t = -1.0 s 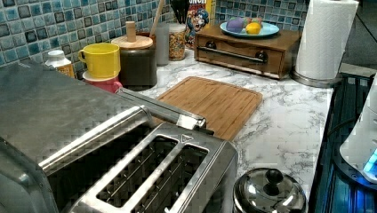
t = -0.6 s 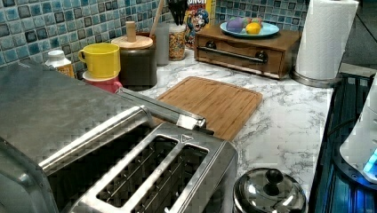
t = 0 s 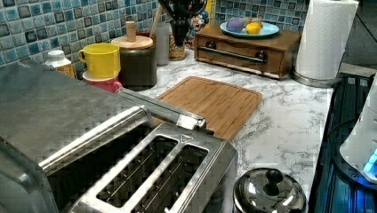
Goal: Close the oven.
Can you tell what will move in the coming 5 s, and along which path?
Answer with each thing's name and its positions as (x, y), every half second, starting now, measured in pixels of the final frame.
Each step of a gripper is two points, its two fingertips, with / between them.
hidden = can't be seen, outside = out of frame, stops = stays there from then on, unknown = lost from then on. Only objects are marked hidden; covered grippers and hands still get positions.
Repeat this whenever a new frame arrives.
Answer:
glass oven door with metal handle: (151, 120) (151, 120) (151, 120) (151, 120) (151, 120) (151, 120) (151, 120) (151, 120) (148, 115) (143, 109) (139, 105)
black robot gripper: (177, 45)/(181, 46) (176, 62)/(180, 63) (179, 72)/(183, 74) (179, 91)/(184, 93) (171, 99)/(177, 100) (165, 106)/(171, 108) (164, 112)/(170, 114) (166, 113)/(173, 115) (162, 102)/(168, 104) (152, 89)/(159, 91) (143, 84)/(150, 86)

